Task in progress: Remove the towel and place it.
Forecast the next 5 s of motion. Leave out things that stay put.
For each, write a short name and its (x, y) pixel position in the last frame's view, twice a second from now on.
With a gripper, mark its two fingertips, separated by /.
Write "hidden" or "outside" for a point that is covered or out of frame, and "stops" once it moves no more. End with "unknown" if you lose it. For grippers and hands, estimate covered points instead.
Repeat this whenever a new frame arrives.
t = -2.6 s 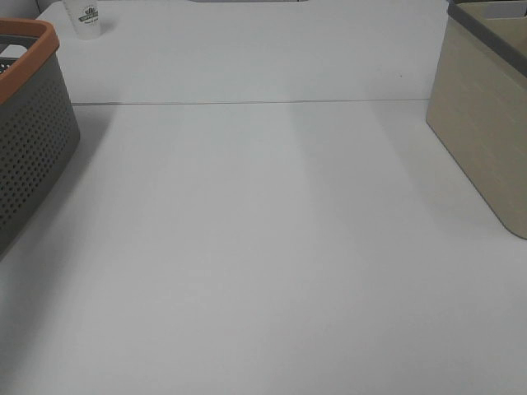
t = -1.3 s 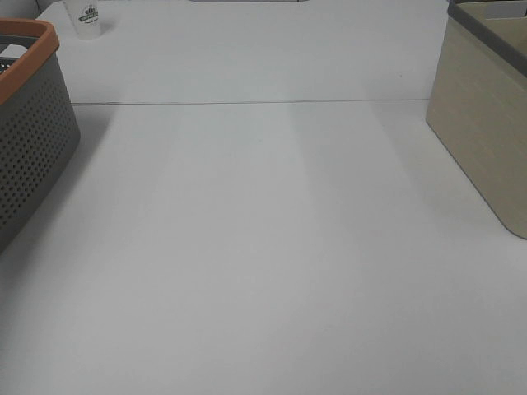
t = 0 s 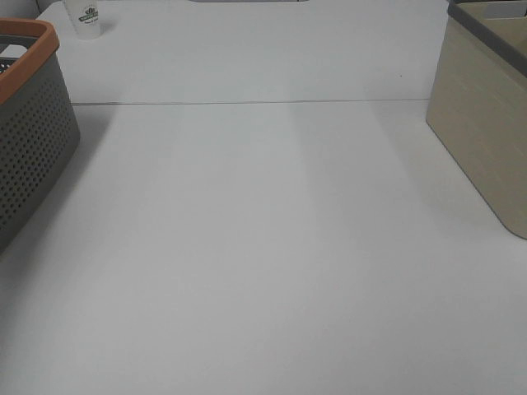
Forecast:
dark grey towel: hidden hidden hidden hidden hidden hidden hidden (255, 125) (269, 118) (267, 122) (265, 122)
right gripper: outside outside outside outside outside outside outside outside (356, 177)/(362, 156) (281, 209)/(300, 183) (254, 214)/(266, 191)

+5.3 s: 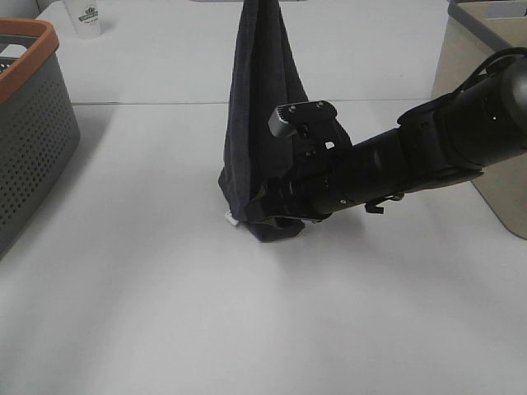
dark grey towel: (264, 122) (262, 123) (257, 123) (258, 122) (254, 118) (249, 118) (246, 118) (243, 106) (239, 89) (243, 75) (267, 73)
right gripper: (246, 215)/(260, 192) (227, 221)/(240, 196) (189, 211)/(208, 186) (187, 203)/(209, 182) (175, 179)/(198, 160) (172, 179)/(196, 161) (177, 180)/(183, 169) (234, 149)/(233, 141) (310, 106)/(307, 99) (377, 58)/(372, 51) outside

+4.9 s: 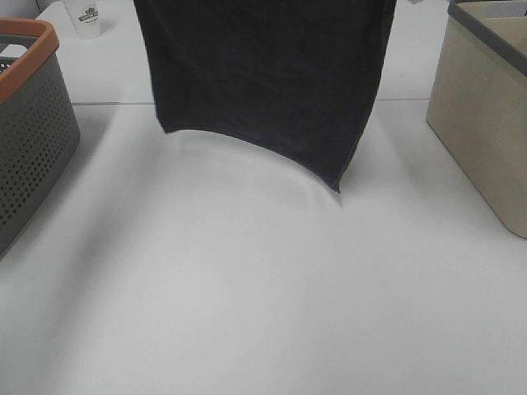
dark grey towel: (268, 72) (262, 74) (265, 99) (268, 126) (270, 151) (272, 176) (273, 185) stops
left gripper: outside outside outside (160, 106)/(156, 111) (156, 130)/(150, 144) (151, 159)/(142, 185) (166, 142)/(156, 165) (189, 102)/(182, 114) outside outside outside
right gripper: outside outside outside (371, 145)/(374, 137) (374, 194)/(378, 177) (379, 255)/(384, 226) (387, 247)/(385, 216) (397, 205)/(385, 176) outside outside outside

